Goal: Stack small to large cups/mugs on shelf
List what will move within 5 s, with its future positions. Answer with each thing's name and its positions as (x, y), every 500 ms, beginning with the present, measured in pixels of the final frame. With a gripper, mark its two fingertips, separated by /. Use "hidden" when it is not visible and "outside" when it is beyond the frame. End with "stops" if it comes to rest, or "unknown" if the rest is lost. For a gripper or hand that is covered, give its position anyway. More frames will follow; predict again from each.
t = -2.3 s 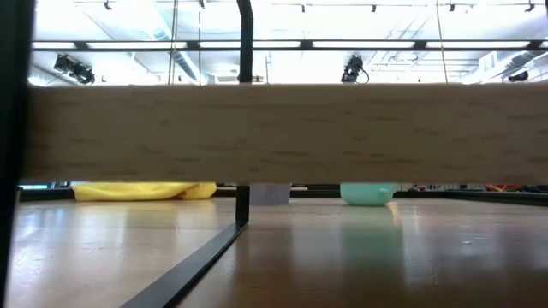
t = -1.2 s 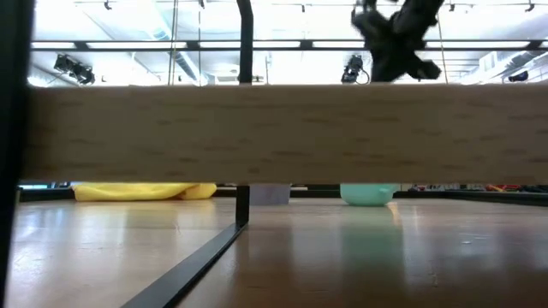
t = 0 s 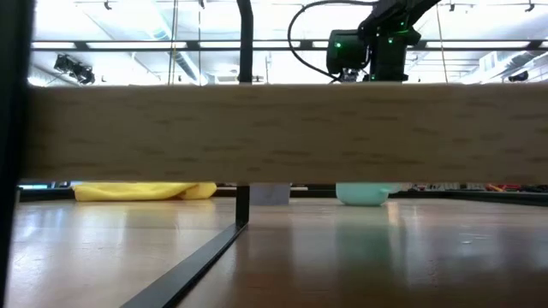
mint green mug: (365, 176) (366, 171) (367, 165) (408, 118) (448, 71) (488, 24) (538, 21) stops
left gripper: outside outside (218, 6)/(224, 6) (219, 39)/(225, 39) (220, 72)/(227, 72) (221, 104)/(228, 104) (218, 104)/(224, 104) (221, 107)/(228, 107) (223, 108)/(230, 108) (223, 111)/(232, 112) (228, 127)/(239, 129)
right gripper: (383, 164)/(391, 164) (385, 158)/(393, 158) (387, 151)/(396, 151) outside outside outside outside outside outside outside outside

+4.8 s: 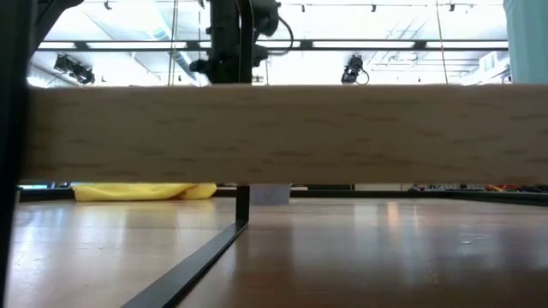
lavender faceted mug: (268, 177) (268, 177) (269, 177) (270, 177) (273, 168) (283, 120) (292, 72) (311, 28) (364, 3) (387, 4) (381, 21)
left gripper: (224, 116)/(235, 118) (235, 144)/(247, 145) (240, 151)/(250, 152) (245, 158)/(254, 159) (250, 154)/(258, 154) (255, 103)/(264, 101) (260, 51)/(269, 48) (264, 10)/(274, 5) outside outside (304, 6)/(315, 0)
right gripper: outside outside outside outside outside outside outside outside (494, 44)/(501, 46) (487, 45)/(495, 48) (481, 44)/(489, 47)

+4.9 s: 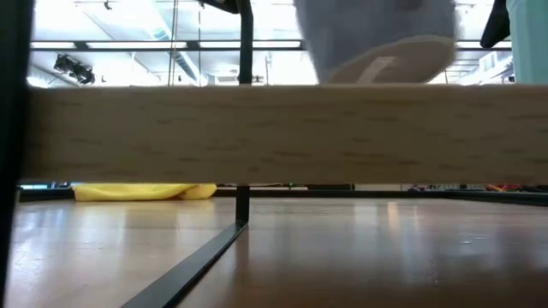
lavender faceted mug: (375, 21) (406, 17) (371, 21) (344, 25) (352, 24) (369, 22) (380, 21) (385, 21) (393, 21) (404, 21) (404, 21)
left gripper: (301, 7)/(313, 0) (315, 3)/(325, 0) (294, 6)/(304, 0) (277, 12)/(289, 4) (282, 19)/(294, 9) (294, 24)/(305, 13) (303, 25)/(315, 15) (310, 23)/(322, 13) (313, 20)/(327, 10) (312, 15)/(332, 3) outside
right gripper: (481, 45)/(490, 48) (479, 39)/(488, 43) (467, 24)/(474, 27) outside (473, 14)/(498, 15) (461, 18)/(484, 23) (452, 23)/(473, 29) (450, 26)/(471, 31) (451, 26)/(472, 31) (454, 26)/(475, 31) outside

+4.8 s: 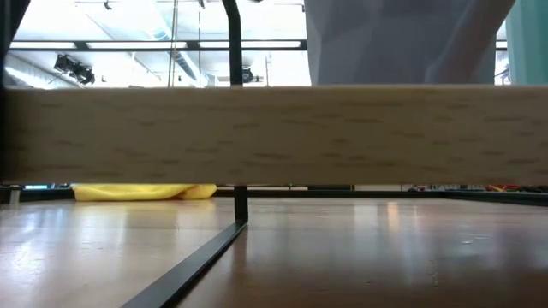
lavender faceted mug: (404, 21) (404, 21) (404, 21) (404, 21) (404, 21) (408, 21) (416, 19) stops
left gripper: outside (270, 7)/(278, 7) (208, 72)/(223, 72) (146, 137)/(167, 137) (139, 138)/(160, 138) (138, 134)/(159, 134) (139, 134)/(160, 134) (141, 135)/(162, 135) (143, 137)/(164, 137) outside outside

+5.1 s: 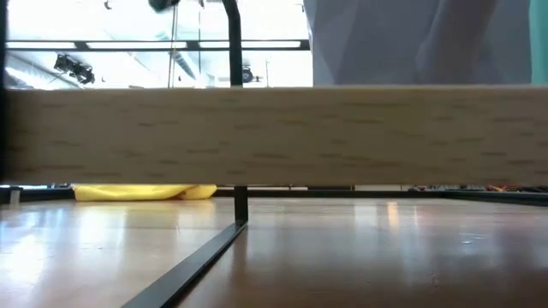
left gripper: outside outside outside outside (64, 19)/(58, 15) (36, 41)/(30, 38) (31, 76)/(24, 72) (142, 33)/(137, 33) (144, 84)/(139, 84) stops

